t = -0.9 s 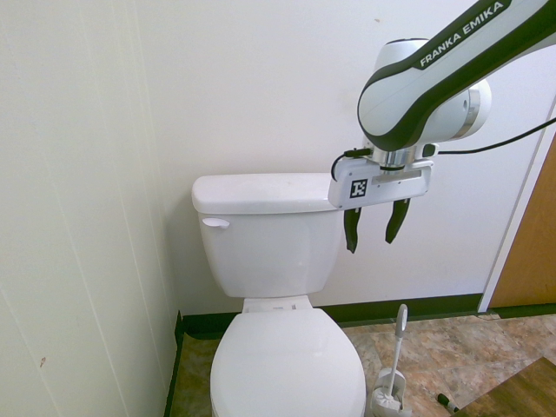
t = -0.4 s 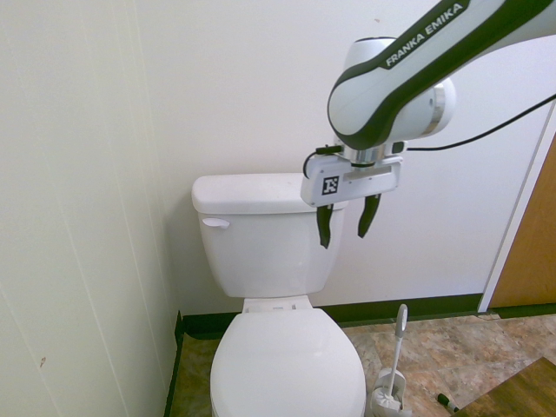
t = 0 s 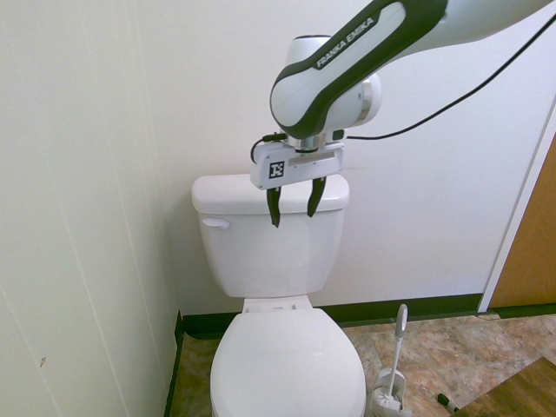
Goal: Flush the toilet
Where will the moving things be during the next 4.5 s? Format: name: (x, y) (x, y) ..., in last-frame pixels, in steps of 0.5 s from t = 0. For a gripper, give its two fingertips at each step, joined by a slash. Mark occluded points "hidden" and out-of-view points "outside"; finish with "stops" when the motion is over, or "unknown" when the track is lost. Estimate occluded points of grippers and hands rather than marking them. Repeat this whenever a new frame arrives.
robot gripper: (276, 226)/(310, 216) (237, 226)/(269, 216) (214, 227)/(246, 217) (212, 222)/(234, 216) (211, 221)/(223, 217) (210, 221)/(213, 220) (208, 221)/(210, 220) (205, 221)/(207, 220) (205, 218)/(206, 217) (214, 202)/(215, 201)

